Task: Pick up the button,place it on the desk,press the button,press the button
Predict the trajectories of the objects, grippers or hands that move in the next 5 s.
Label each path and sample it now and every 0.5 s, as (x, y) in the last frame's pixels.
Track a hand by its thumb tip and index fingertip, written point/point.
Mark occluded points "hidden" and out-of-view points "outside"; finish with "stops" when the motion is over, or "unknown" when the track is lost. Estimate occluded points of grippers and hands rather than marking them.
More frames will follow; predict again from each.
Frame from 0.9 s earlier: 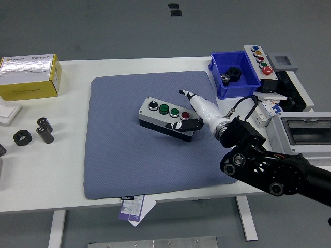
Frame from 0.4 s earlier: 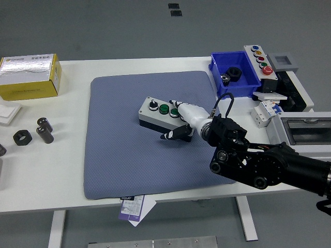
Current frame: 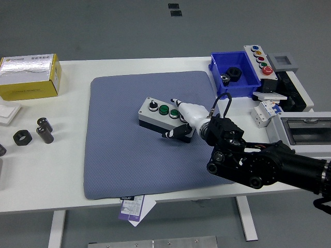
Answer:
grey push-button box: (168, 119) (168, 119) (161, 112) (148, 110) (155, 130) (156, 139) (164, 141) (170, 144) stops
right robot hand: (162, 135)/(171, 100) (169, 134)/(171, 101) (165, 127)/(165, 95) (158, 129)/(149, 91) (165, 146)/(153, 112) (166, 153)/(153, 121) (166, 151)/(154, 122) (165, 146)/(152, 118) (174, 129)/(161, 102) (216, 102)/(205, 79) (213, 135)/(194, 117)

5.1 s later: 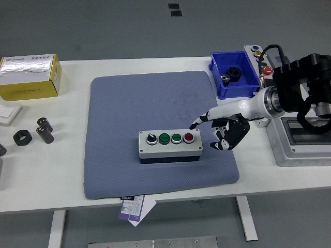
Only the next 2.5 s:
right robot hand: (210, 145)/(189, 128) (204, 149)/(189, 136) (203, 147)/(189, 135) (201, 135)/(186, 119) (204, 92)/(195, 70) (243, 77)/(246, 61)

